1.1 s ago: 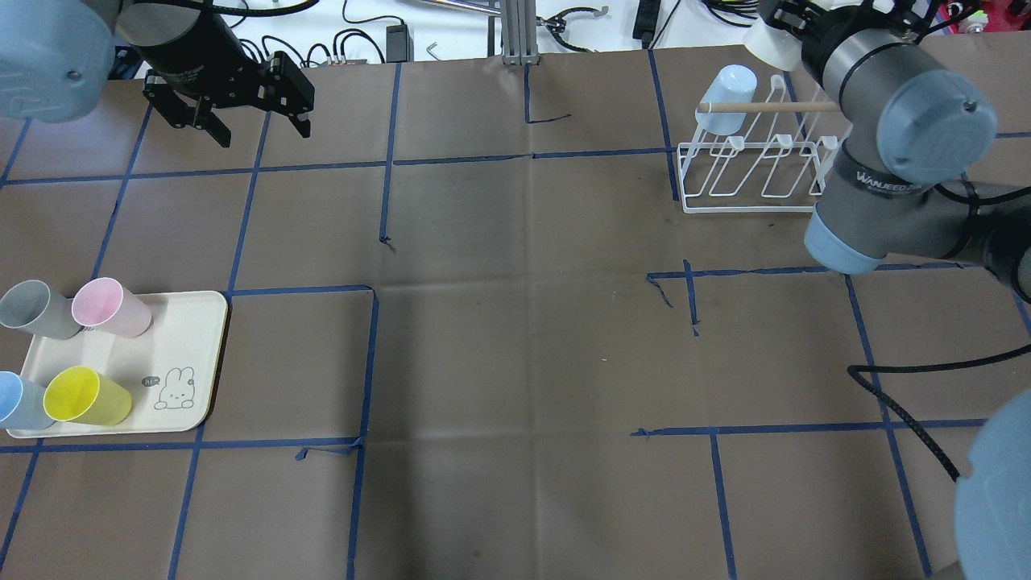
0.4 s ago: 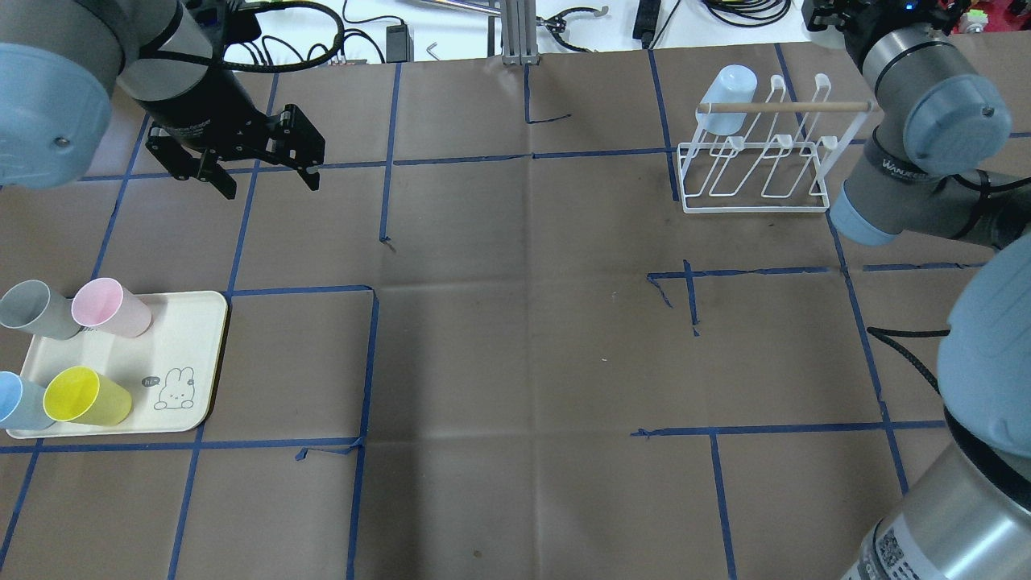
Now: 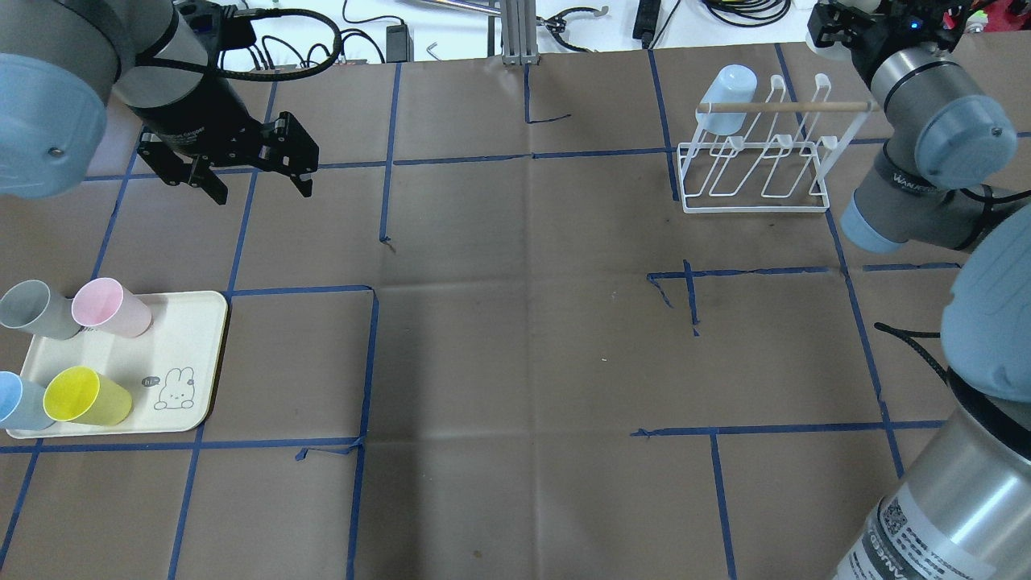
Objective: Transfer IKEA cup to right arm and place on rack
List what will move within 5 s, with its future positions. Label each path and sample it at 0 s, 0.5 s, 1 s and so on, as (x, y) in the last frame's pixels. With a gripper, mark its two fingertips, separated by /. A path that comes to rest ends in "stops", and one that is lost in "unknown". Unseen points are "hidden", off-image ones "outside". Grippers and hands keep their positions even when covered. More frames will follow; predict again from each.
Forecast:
white cup: (843, 16) (844, 43) (828, 70) (812, 93) (814, 97) (812, 100) (809, 101) (807, 101) (807, 101) hidden hidden
robot's right gripper: outside (830, 25)/(875, 26) (826, 35)/(871, 33) (816, 43)/(878, 42) (821, 27)/(885, 26) outside outside (741, 26)/(811, 27) (718, 73)/(792, 78) (706, 156)/(791, 161) (699, 185)/(788, 184)

